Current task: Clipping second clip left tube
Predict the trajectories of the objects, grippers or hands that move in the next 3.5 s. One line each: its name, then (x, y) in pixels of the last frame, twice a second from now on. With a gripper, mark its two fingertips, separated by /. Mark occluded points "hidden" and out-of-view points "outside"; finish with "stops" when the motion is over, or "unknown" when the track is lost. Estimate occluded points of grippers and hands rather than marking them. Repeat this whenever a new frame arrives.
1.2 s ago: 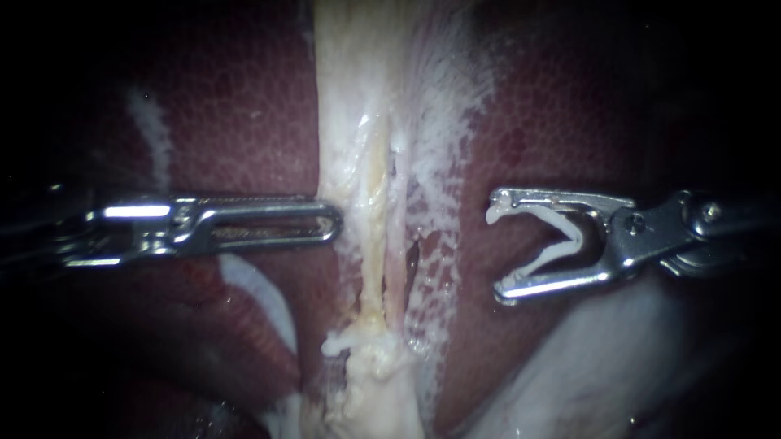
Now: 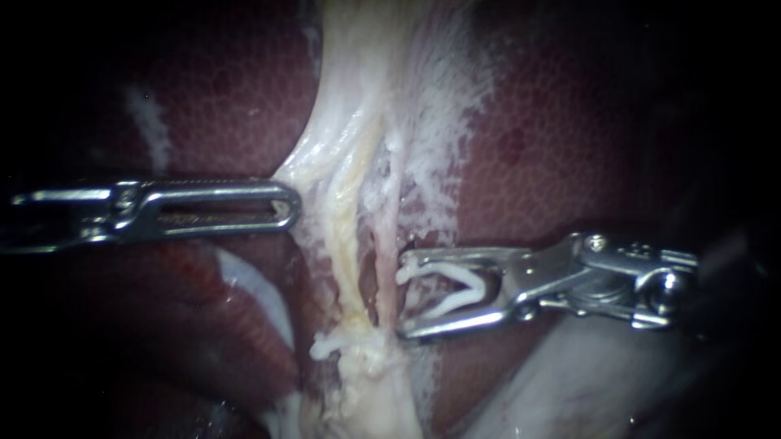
white surgical clip: (444, 289) (415, 303) (387, 317) (363, 325) (349, 327) (337, 337) (329, 340) (326, 339)
closed white surgical clip: (344, 341) (341, 343) (336, 346) (325, 348) stops
right gripper: (402, 259)/(398, 332) (374, 275)/(371, 345) (350, 289)/(345, 357) (336, 293)/(322, 366) (322, 294)/(309, 369) (300, 309)/(303, 379) (291, 314)/(294, 380) (288, 313)/(290, 377)

